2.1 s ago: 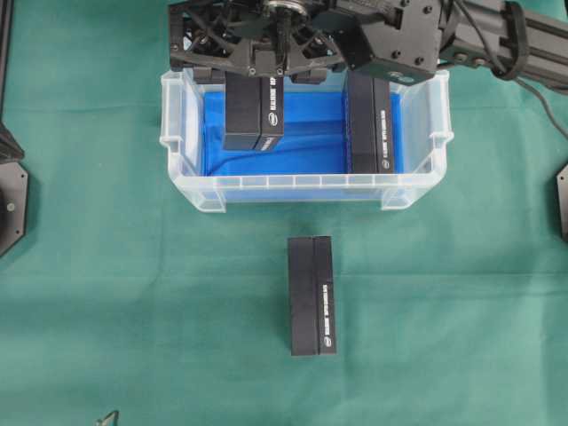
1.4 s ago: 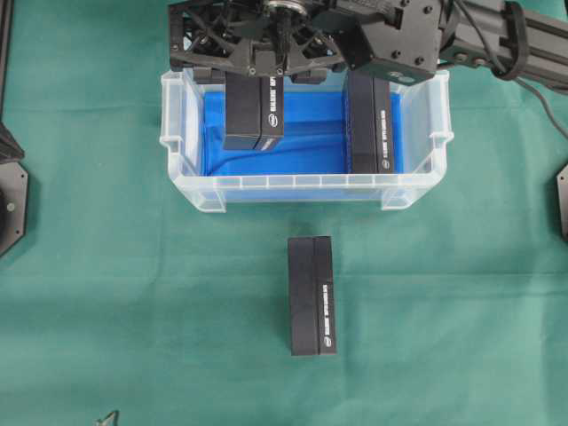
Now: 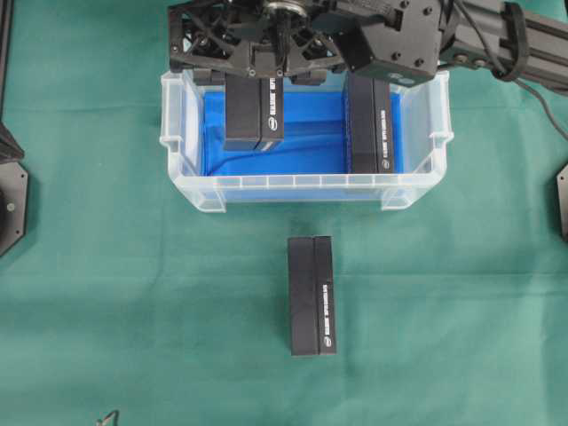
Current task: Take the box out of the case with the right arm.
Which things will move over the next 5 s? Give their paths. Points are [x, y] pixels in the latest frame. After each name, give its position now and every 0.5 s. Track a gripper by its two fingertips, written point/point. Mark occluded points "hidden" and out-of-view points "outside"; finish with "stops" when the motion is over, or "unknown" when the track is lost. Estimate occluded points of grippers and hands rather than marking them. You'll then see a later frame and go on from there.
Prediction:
black RealSense box: [254, 75] [249, 116] [252, 221] [252, 247] [252, 270] [251, 285] [249, 286] [244, 287] [236, 287] stops
robot's right gripper: [222, 61]/[279, 68] [215, 104]/[274, 110] [216, 201]/[277, 205] [220, 258]/[282, 261] [219, 258]/[280, 260] [218, 274]/[272, 276] [225, 284]/[271, 288] [220, 279]/[265, 283] [213, 282]/[272, 287] [211, 280]/[271, 285] [189, 256]/[258, 260]

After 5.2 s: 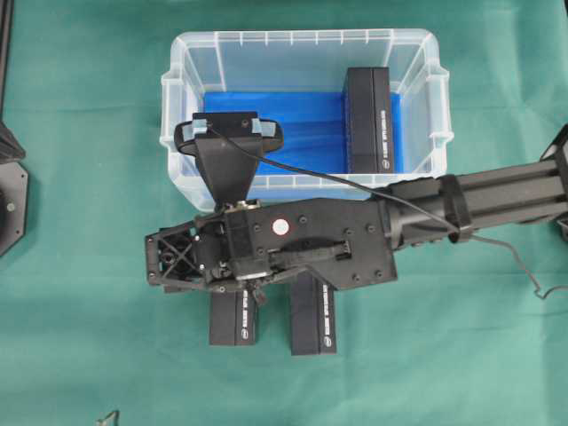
robot's left gripper: [17, 159]/[17, 167] [16, 159]/[16, 166] [14, 158]/[14, 166] [12, 158]/[12, 166] [10, 158]/[10, 165] [10, 158]/[10, 165] [10, 158]/[10, 165] [9, 158]/[9, 165] [11, 158]/[11, 166] [9, 158]/[9, 165] [3, 156]/[3, 164]
robot's right gripper: [189, 256]/[258, 259] [226, 254]/[295, 252] [344, 243]/[415, 241] [471, 232]/[541, 229] [470, 229]/[539, 225] [470, 153]/[538, 149] [472, 99]/[538, 95] [472, 102]/[538, 98] [419, 100]/[482, 97] [343, 102]/[407, 97] [349, 104]/[414, 99]

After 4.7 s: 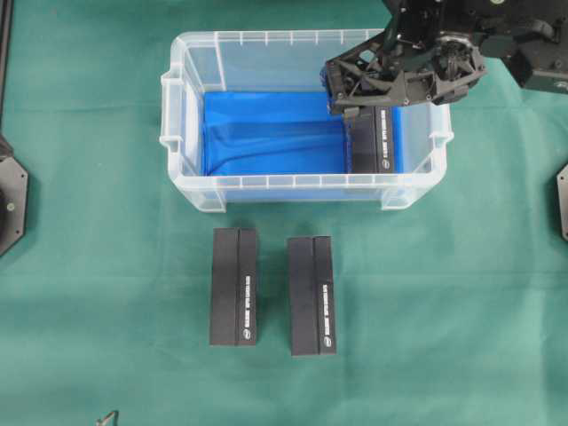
robot's right gripper: [348, 104]/[412, 99] [348, 104]/[413, 99] [347, 103]/[411, 99] [347, 103]/[411, 99] [346, 103]/[411, 99] [343, 106]/[406, 101] [346, 113]/[405, 110] [339, 120]/[396, 118] [350, 120]/[392, 120] [350, 120]/[392, 121] [351, 113]/[394, 114]

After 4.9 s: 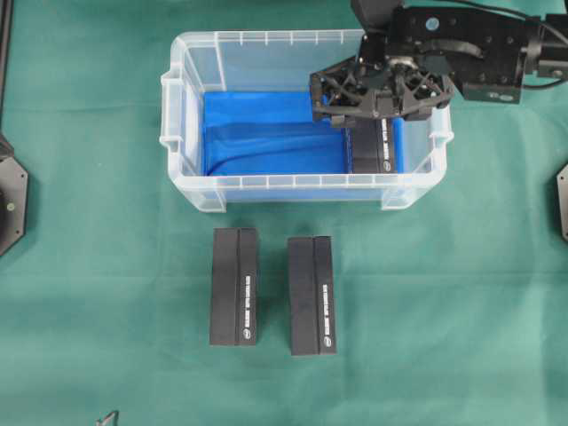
black RealSense box: [371, 120] [385, 105] [393, 84] [397, 80] [399, 77] [399, 77] [399, 77] [400, 80] [403, 113] [411, 193] [419, 260]
robot's right gripper: [350, 116]/[393, 116] [363, 89]/[411, 90] [371, 58]/[425, 60] [378, 52]/[434, 53] [378, 52]/[434, 53] [378, 52]/[435, 53] [378, 52]/[434, 53] [378, 52]/[435, 53] [379, 80]/[436, 79] [377, 152]/[436, 151] [396, 247]/[456, 246]

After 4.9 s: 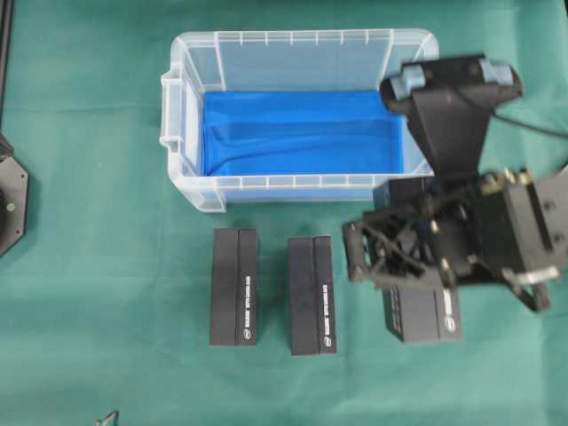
black RealSense box: [417, 259] [426, 265] [398, 282] [389, 293] stops
robot's right gripper: [392, 235]/[452, 234] [401, 248]/[460, 248] [381, 264]/[431, 265] [374, 278]/[419, 279] [375, 281]/[419, 283] [372, 278]/[434, 280] [365, 273]/[430, 275] [369, 259]/[441, 261] [402, 250]/[474, 253] [492, 243]/[564, 249] [516, 235]/outside

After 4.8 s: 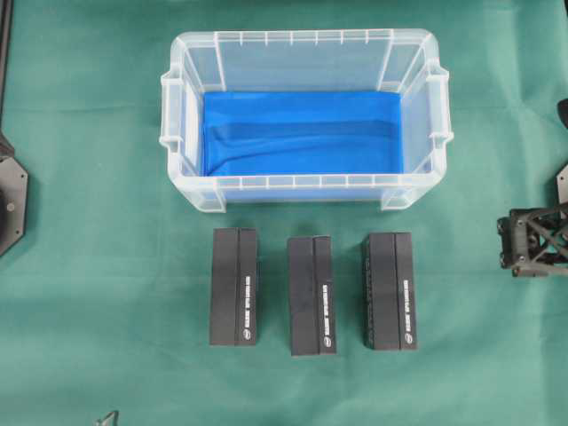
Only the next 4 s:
robot's right gripper: [517, 238]/outside [511, 191]/outside [509, 106]/outside [511, 86]/outside stops

